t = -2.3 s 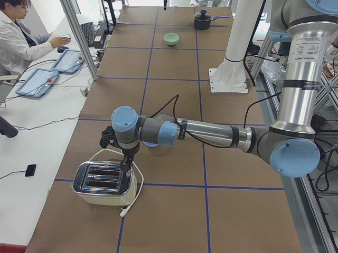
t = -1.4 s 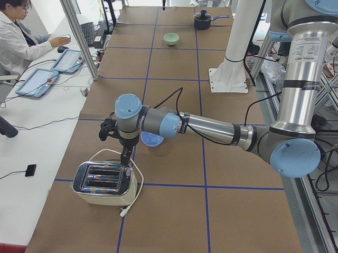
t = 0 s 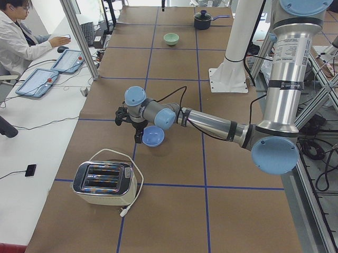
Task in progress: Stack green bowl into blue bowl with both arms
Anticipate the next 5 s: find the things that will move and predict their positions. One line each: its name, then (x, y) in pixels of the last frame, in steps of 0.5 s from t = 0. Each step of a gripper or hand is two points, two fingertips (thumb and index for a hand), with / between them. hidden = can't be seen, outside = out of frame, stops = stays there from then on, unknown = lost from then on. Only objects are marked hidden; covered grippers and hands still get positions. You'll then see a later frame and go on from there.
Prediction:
blue bowl: (153, 137) (153, 137) (153, 137) (153, 137) (153, 137) (153, 137) (153, 136) (153, 120) (154, 106) (155, 94) (156, 82)
robot's left gripper: (140, 142)/(144, 127) (142, 150)/(145, 136) (144, 150)/(146, 136) (146, 149)/(149, 137) (148, 147)/(150, 140) (149, 147)/(150, 141) (150, 145)/(150, 144) (152, 133)/(152, 133) (149, 114)/(149, 113) (152, 99)/(152, 98) (157, 88)/(157, 87)

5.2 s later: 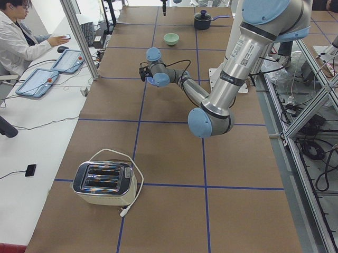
blue bowl: (156, 77) (159, 75) (161, 73) (162, 74) stops
robot's left gripper: (159, 85)/(159, 85) (162, 80)/(162, 79) (163, 80)/(163, 79) (164, 80)/(164, 80) (164, 82)/(164, 80) (165, 82)/(163, 74) (161, 79)/(160, 70) stops
robot's right gripper: (165, 16)/(165, 11) (165, 16)/(165, 12) (165, 18)/(165, 15) (165, 20)/(164, 16) (165, 20)/(164, 16) (162, 20)/(161, 16) (163, 22)/(160, 19) (165, 30)/(163, 28) (167, 35)/(165, 34) (168, 37)/(166, 35) (168, 38)/(167, 36)

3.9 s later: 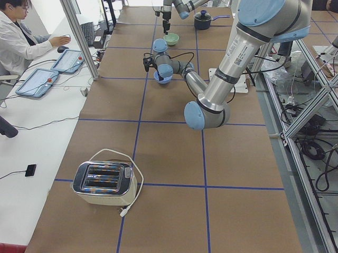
green bowl: (171, 39) (171, 39) (171, 39) (171, 39) (170, 40) (169, 40) (167, 40) (164, 40) (158, 42) (157, 48) (158, 57)
robot's left gripper: (160, 80)/(158, 71) (160, 80)/(158, 71) (160, 80)/(158, 71) (160, 81)/(158, 72) (160, 82)/(158, 73) (160, 82)/(158, 73) (159, 82)/(157, 73) (156, 86)/(155, 76) (152, 94)/(152, 84) (146, 111)/(148, 98) (143, 121)/(147, 108)
robot's right gripper: (166, 35)/(165, 33) (168, 37)/(166, 35) (168, 38)/(167, 36) (167, 38)/(167, 37) (167, 38)/(166, 38) (167, 38)/(166, 38) (165, 37)/(165, 37) (162, 37)/(161, 37) (156, 38)/(156, 38) (153, 46)/(153, 46) (155, 54)/(155, 54)

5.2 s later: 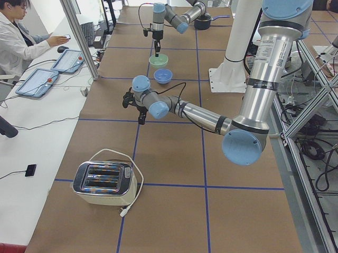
green bowl: (158, 61) (160, 65) (162, 69) (162, 71) (162, 72) stops
hand on the left: (63, 36)/(69, 38) (63, 36)/(69, 38) (63, 36)/(69, 38) (63, 36)/(68, 38) (63, 36)/(68, 37) (63, 36)/(68, 37) (62, 36)/(68, 37) (61, 36)/(67, 38) (60, 36)/(67, 38) (47, 40)/(52, 42) (34, 43)/(37, 46)
hand on the right: (51, 35)/(53, 33) (51, 35)/(53, 33) (51, 35)/(53, 33) (51, 35)/(53, 33) (51, 35)/(53, 33) (51, 34)/(53, 32) (51, 34)/(53, 32) (51, 33)/(54, 31) (51, 32)/(54, 30) (48, 27)/(51, 27) (41, 19)/(44, 22)
robot's right gripper: (157, 57)/(157, 57) (160, 63)/(160, 63) (160, 65)/(160, 64) (160, 66)/(160, 66) stops

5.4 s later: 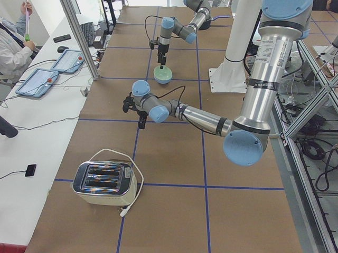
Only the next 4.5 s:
hand on the left: (30, 42)/(34, 46) (35, 40)/(39, 43) (39, 38)/(43, 41) (43, 36)/(47, 38) (43, 37)/(47, 38) (43, 37)/(47, 38) outside outside outside outside
robot's left gripper: (143, 127)/(147, 115) (143, 127)/(147, 115) (143, 128)/(147, 115) (143, 128)/(147, 115) (142, 128)/(146, 115) (133, 136)/(139, 123) (129, 153)/(137, 138) (129, 169)/(137, 153) (131, 174)/(138, 157) (138, 182)/(144, 164)
robot's right gripper: (161, 69)/(159, 63) (161, 68)/(158, 64) (159, 66)/(156, 62) (154, 60)/(151, 56) (150, 48)/(148, 45) (152, 37)/(152, 33) (161, 27)/(160, 22) (163, 21)/(164, 15) (163, 12)/(165, 8) (164, 11)/(166, 6)

